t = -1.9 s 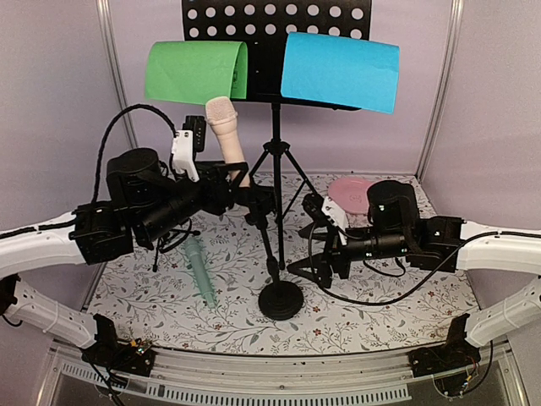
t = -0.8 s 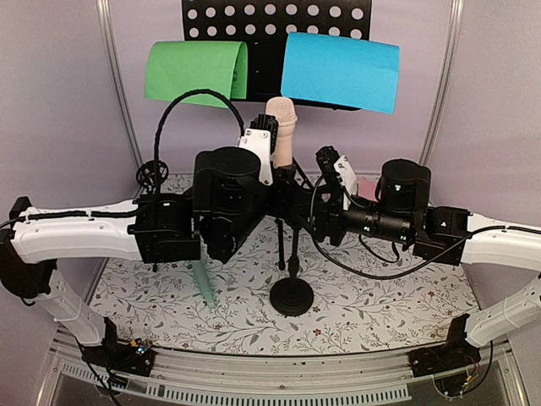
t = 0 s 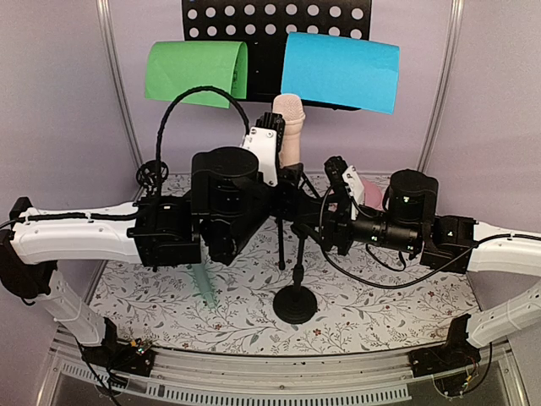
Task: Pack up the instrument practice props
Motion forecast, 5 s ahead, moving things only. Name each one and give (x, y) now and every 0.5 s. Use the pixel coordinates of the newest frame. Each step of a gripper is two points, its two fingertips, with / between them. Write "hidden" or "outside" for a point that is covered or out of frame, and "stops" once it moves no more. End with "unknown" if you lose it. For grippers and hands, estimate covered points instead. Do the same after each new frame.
pale pink toy microphone: (287, 151) (277, 125) (243, 112) (196, 151) (171, 200) (171, 260) (175, 269) (179, 279) (180, 285) (172, 290) (168, 292)
teal toy microphone: (200, 270) (200, 270) (200, 270) (200, 270) (200, 270) (200, 270) (200, 270) (200, 270) (203, 270) (212, 268) (219, 266)
black round-base microphone stand: (297, 265) (297, 265) (298, 268) (306, 279) (320, 258) (328, 256) stops
robot's left gripper: (282, 163)/(299, 167) (273, 140)/(290, 144) (237, 117)/(255, 121) (194, 161)/(208, 165) (165, 205)/(177, 204) (167, 266)/(177, 263) (171, 273)/(181, 269) (175, 285)/(185, 281) (173, 286)/(191, 278) (161, 267)/(188, 251) (155, 206)/(170, 180)
robot's right gripper: (296, 218)/(309, 204) (295, 220)/(308, 205) (297, 231)/(307, 215) (305, 265)/(314, 249) (318, 234)/(334, 222) (320, 234)/(345, 219) (323, 219)/(355, 204) (325, 202)/(360, 188) (316, 201)/(350, 183) (295, 182)/(328, 162) (277, 183)/(307, 163)

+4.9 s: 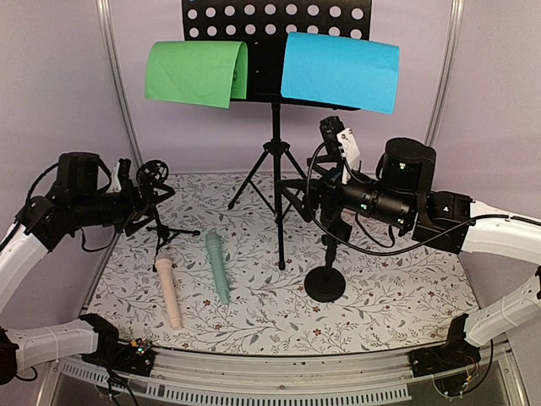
teal toy microphone: (217, 266) (225, 266) (231, 265) (228, 264) stops
robot's left gripper: (155, 215)/(174, 192) (153, 203)/(165, 176) (149, 192)/(160, 165) (139, 148)/(156, 134) (146, 134)/(161, 131) (155, 110)/(160, 95) (158, 110)/(151, 87) (170, 106)/(160, 85) (171, 90)/(162, 78) (160, 80)/(156, 74) (153, 62)/(151, 59)
robot's right gripper: (279, 184)/(309, 162) (274, 185)/(304, 165) (278, 156)/(308, 147) (276, 150)/(299, 137) (269, 163)/(288, 142) (260, 166)/(280, 144) (263, 159)/(286, 139) (271, 161)/(295, 141) (273, 163)/(298, 142) (272, 165)/(296, 143) (270, 167)/(293, 144)

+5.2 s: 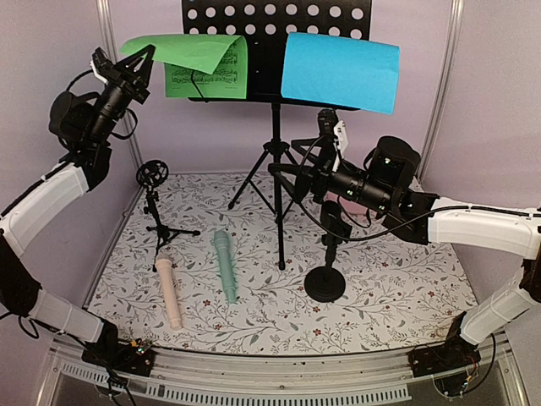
green sheet of music: (195, 63) (195, 56) (192, 43) (186, 21) (175, 5) (151, 20) (128, 71) (140, 140) (175, 189) (186, 227) (222, 266)
robot's left gripper: (152, 48)/(152, 48) (156, 27)/(156, 27) (150, 5)/(150, 5) outside outside outside (88, 3)/(88, 3) (134, 77)/(134, 77) (151, 135)/(151, 135) (181, 175)/(181, 175) (246, 235)/(246, 235)
robot's right gripper: (270, 167)/(292, 145) (268, 169)/(290, 146) (268, 171)/(290, 147) (268, 172)/(289, 149) (267, 172)/(289, 149) (267, 174)/(288, 151) (274, 170)/(296, 146) (283, 192)/(299, 167) (307, 221)/(316, 195) (326, 219)/(338, 194) (362, 204)/(379, 187)

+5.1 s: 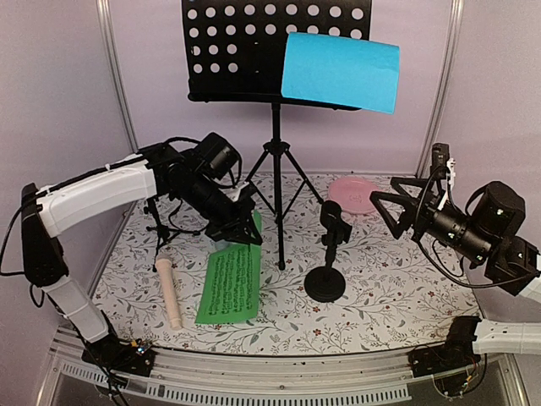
teal toy microphone: (225, 266) (228, 264) (233, 264) (238, 264) (238, 265) hidden (223, 266) (203, 267) (184, 268) (180, 268) (180, 268)
green sheet of music: (234, 277) (249, 284) (274, 296) (286, 302) (296, 303) (300, 304) (294, 306) (290, 307) stops
robot's left gripper: (260, 243)/(260, 243) (289, 264)/(289, 264) (316, 275)/(316, 275) (319, 272)/(321, 270) (297, 276)/(321, 264) (260, 297)/(284, 291) (243, 291)/(267, 285) (214, 275)/(239, 269) (214, 243)/(238, 236) (218, 210)/(239, 203) (218, 196)/(237, 190)
robot's right gripper: (370, 196)/(390, 182) (375, 182)/(403, 174) (395, 180)/(423, 177) (396, 188)/(424, 187) (397, 190)/(424, 190) (389, 195)/(417, 193) (390, 194)/(417, 192) (380, 197)/(409, 193) (382, 156)/(411, 145) (416, 96)/(433, 87) (420, 90)/(422, 88)

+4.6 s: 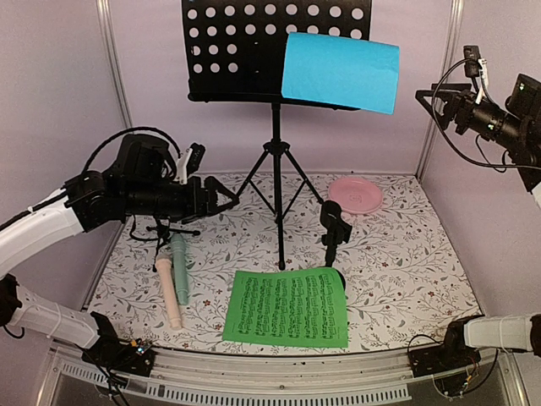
blue sheet of music: (340, 72) (340, 72) (340, 72) (340, 71) (339, 67) (341, 60) (352, 45) (372, 15) (457, 21) (430, 68) (407, 92)
robot's left gripper: (218, 208)/(238, 201) (218, 195)/(237, 189) (224, 178)/(244, 172) (226, 158)/(246, 152) (231, 122)/(250, 129) (235, 76)/(266, 101) (234, 63)/(266, 97) (239, 63)/(271, 100) (248, 64)/(282, 102) (265, 63)/(300, 108) (283, 43)/(321, 96)
robot's right gripper: (417, 95)/(432, 88) (420, 89)/(420, 88) (387, 90)/(389, 93) (375, 89)/(376, 90) (375, 82)/(375, 82) (377, 38)/(377, 38) (373, 21)/(373, 21) outside outside (442, 5)/(442, 5) (419, 45)/(419, 45)

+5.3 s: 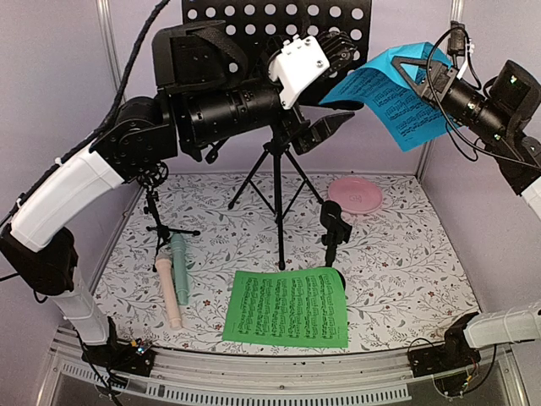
blue sheet of music: (399, 95) (411, 90) (429, 98) (391, 143) (381, 157) (379, 160) (379, 162) (343, 140) (269, 146) (247, 215) (255, 254)
robot's left gripper: (320, 59)/(350, 115) (330, 90)/(352, 145) (319, 70)/(350, 128) (329, 81)/(361, 140) (343, 108)/(372, 156) (325, 115)/(344, 141) (344, 137)/(344, 137) (316, 105)/(316, 105) (200, 130)/(200, 130) (201, 218)/(201, 218) (218, 236)/(218, 236)
robot's right gripper: (393, 60)/(393, 60) (365, 78)/(365, 78) (450, 54)/(450, 54) (401, 108)/(401, 108) (383, 113)/(383, 113) (382, 116)/(382, 116) (381, 115)/(382, 120) (399, 99)/(403, 111) (392, 108)/(400, 120) (373, 116)/(384, 129) (377, 118)/(387, 131)

